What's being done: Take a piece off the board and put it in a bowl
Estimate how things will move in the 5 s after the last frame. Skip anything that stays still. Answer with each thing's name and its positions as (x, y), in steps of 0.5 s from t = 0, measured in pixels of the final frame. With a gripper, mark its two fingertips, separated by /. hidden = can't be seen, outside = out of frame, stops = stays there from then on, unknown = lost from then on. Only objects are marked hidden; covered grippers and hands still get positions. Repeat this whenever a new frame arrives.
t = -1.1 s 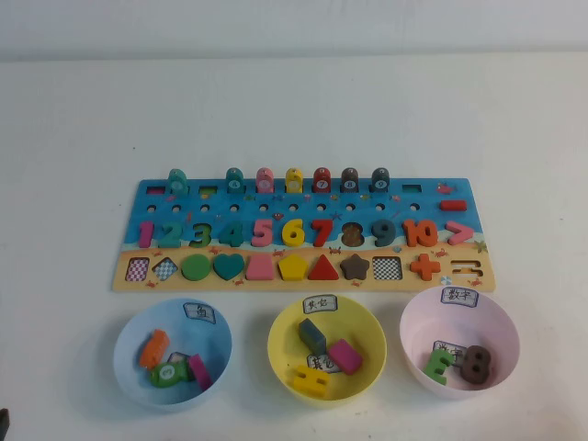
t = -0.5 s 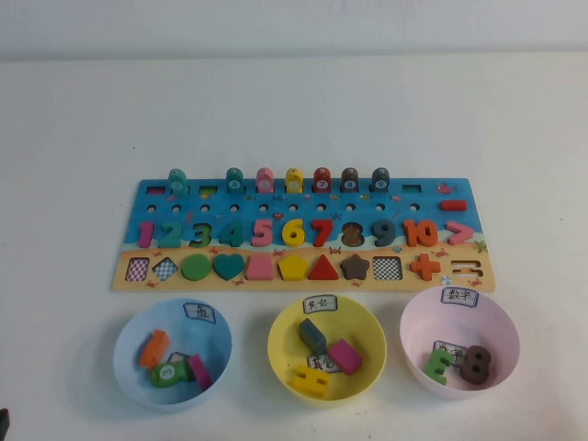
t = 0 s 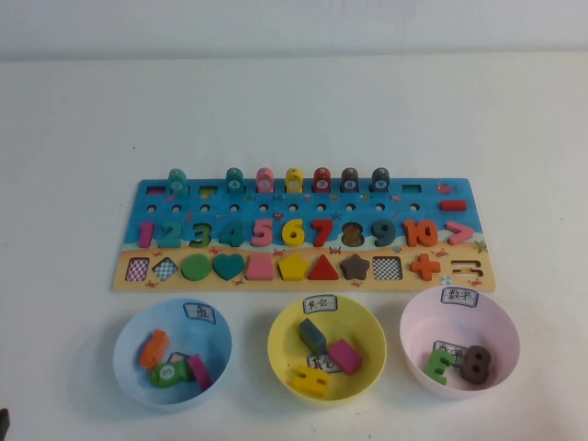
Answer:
brown star piece: (355, 267) (355, 267) (355, 267) (355, 267) (355, 267) (355, 267) (355, 267) (355, 267) (358, 268) (363, 269) (365, 252)
robot's right gripper: outside outside outside outside (519, 186)/(519, 186) (398, 228)/(398, 228) (368, 282)/(370, 252) (357, 276)/(358, 247) (352, 278)/(353, 250) (359, 278)/(359, 256) (371, 264)/(370, 241)

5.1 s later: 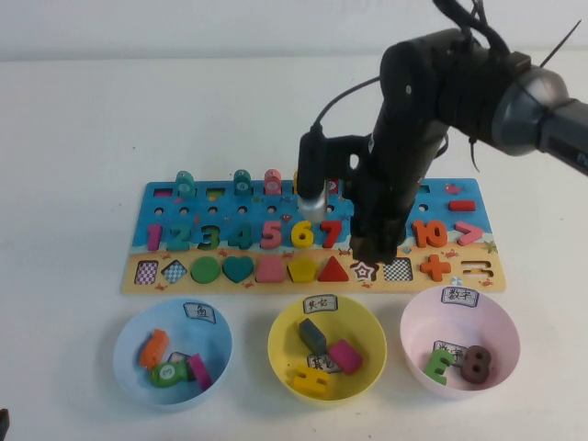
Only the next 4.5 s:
brown star piece: (365, 248) (343, 285) (321, 322) (304, 352) stops
robot's right gripper: (363, 256)/(363, 233) (289, 286)/(286, 258) (313, 364)/(307, 335) (304, 317)/(305, 311) (372, 263)/(372, 263) (490, 244)/(490, 243) outside outside outside outside

